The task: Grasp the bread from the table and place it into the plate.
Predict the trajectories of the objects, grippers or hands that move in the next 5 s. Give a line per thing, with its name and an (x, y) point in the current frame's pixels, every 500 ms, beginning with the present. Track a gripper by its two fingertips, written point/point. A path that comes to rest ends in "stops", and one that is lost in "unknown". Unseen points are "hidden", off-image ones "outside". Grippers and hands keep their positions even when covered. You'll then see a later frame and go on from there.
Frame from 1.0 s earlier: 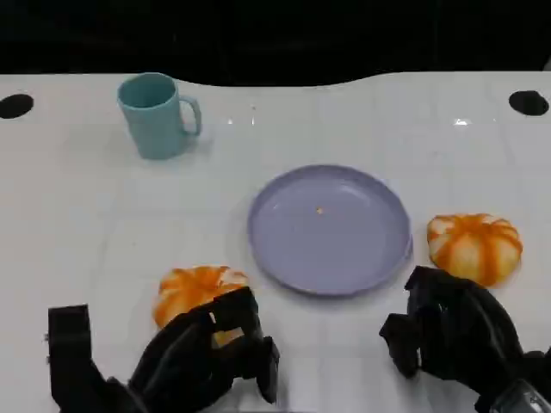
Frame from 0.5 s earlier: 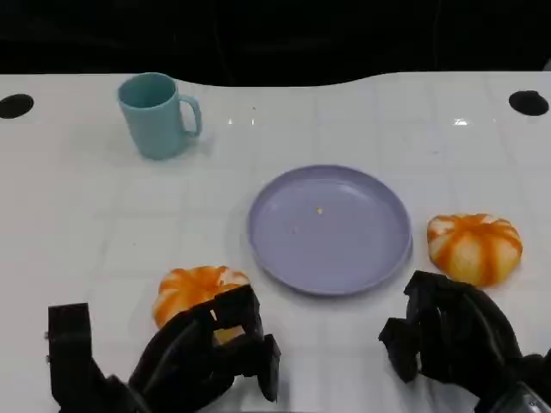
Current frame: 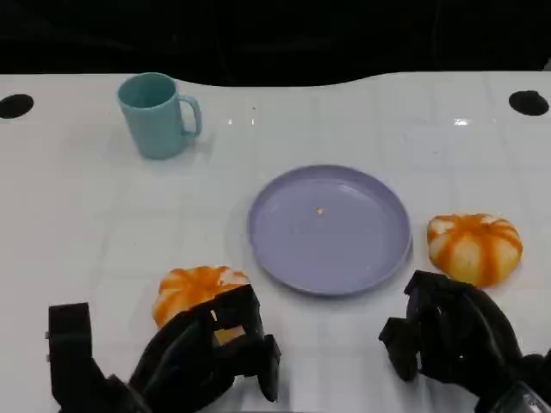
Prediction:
orange striped bread bun: (203, 309) (203, 309) (203, 309) (203, 309) (203, 309) (203, 309) (202, 305) (198, 296) (195, 286) (195, 259) (195, 232)
left gripper: (251, 368)/(272, 399) (250, 349)/(279, 341) (233, 353)/(276, 269) (213, 363)/(261, 255) (207, 359)/(261, 253) (204, 357)/(252, 273) (199, 346)/(240, 281) (196, 335)/(233, 275) (193, 324)/(225, 268) (192, 300)/(221, 240) (191, 277)/(217, 212)

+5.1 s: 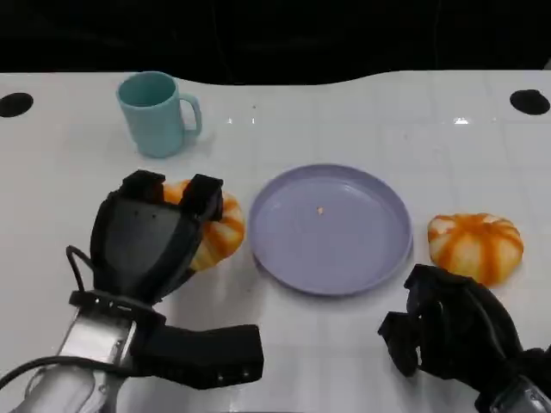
orange striped bread bun: (195, 226) (249, 201) (296, 191) (313, 200) (309, 217) (305, 231) stops
left gripper: (191, 272)/(216, 206) (238, 245)/(271, 182) (283, 231)/(320, 171) (306, 222)/(344, 169) (317, 203)/(352, 162) (319, 198)/(352, 165) (285, 244)/(317, 208) (252, 290)/(282, 251) (240, 325)/(265, 312) (237, 357)/(260, 363) (240, 374)/(263, 374)

